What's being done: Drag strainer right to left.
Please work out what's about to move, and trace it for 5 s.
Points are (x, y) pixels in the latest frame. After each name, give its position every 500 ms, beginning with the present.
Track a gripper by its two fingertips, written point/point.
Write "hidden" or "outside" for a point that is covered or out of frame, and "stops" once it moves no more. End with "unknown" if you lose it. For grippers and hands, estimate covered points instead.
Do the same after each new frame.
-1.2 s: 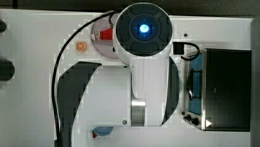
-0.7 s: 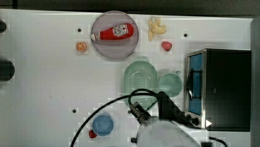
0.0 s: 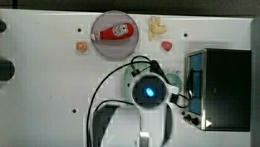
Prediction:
green oval strainer: (141, 85) (140, 85) (140, 86) (138, 86) (130, 87) (118, 88) (100, 90) (85, 90) (73, 87) (58, 85) (51, 87)
gripper: (148, 99)/(138, 80) (137, 103)/(133, 87) (133, 95)/(130, 79) (127, 97)/(125, 81) (121, 99)/(121, 83) (107, 100)/(106, 84) (87, 102)/(87, 86) (70, 98)/(71, 82) (64, 96)/(65, 80) (48, 95)/(50, 78) (42, 102)/(42, 85)

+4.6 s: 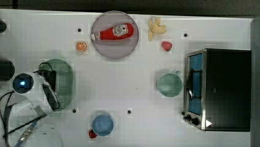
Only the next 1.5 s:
green oval strainer: (56, 85) (50, 87) stops
gripper: (46, 95)/(47, 79) (42, 103)/(43, 86) (59, 99)/(57, 81) (116, 74)/(105, 50)

